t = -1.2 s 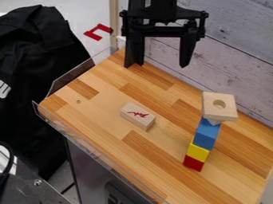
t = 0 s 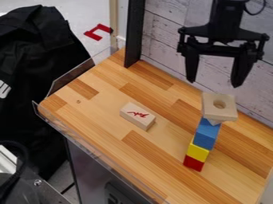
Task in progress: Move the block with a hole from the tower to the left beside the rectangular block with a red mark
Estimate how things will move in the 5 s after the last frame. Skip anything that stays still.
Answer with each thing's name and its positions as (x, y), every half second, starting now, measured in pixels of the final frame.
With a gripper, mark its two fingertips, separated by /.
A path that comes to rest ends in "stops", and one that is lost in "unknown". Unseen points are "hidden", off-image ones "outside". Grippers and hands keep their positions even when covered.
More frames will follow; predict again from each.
square wooden block with a hole: (219, 106) (219, 106) (219, 106) (219, 106) (219, 106) (219, 106) (221, 107) (221, 107) (216, 105) (206, 89) (184, 74)
black robot gripper: (192, 82)/(235, 87) (202, 90)/(245, 95) (206, 94)/(249, 98) (204, 98)/(245, 104) (202, 103)/(243, 108) (201, 106)/(242, 112) (201, 111)/(242, 116) (201, 113)/(241, 118) (197, 111)/(236, 115) (187, 96)/(226, 98) (169, 84)/(203, 78)

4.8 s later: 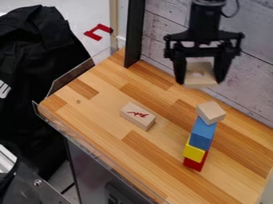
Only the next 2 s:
square wooden block with a hole: (199, 75) (162, 71) (155, 77) (156, 86) (156, 92)
black robot gripper: (180, 84)/(219, 83) (153, 84)/(179, 71) (150, 89)/(170, 75) (151, 98)/(169, 84) (151, 103)/(169, 89)

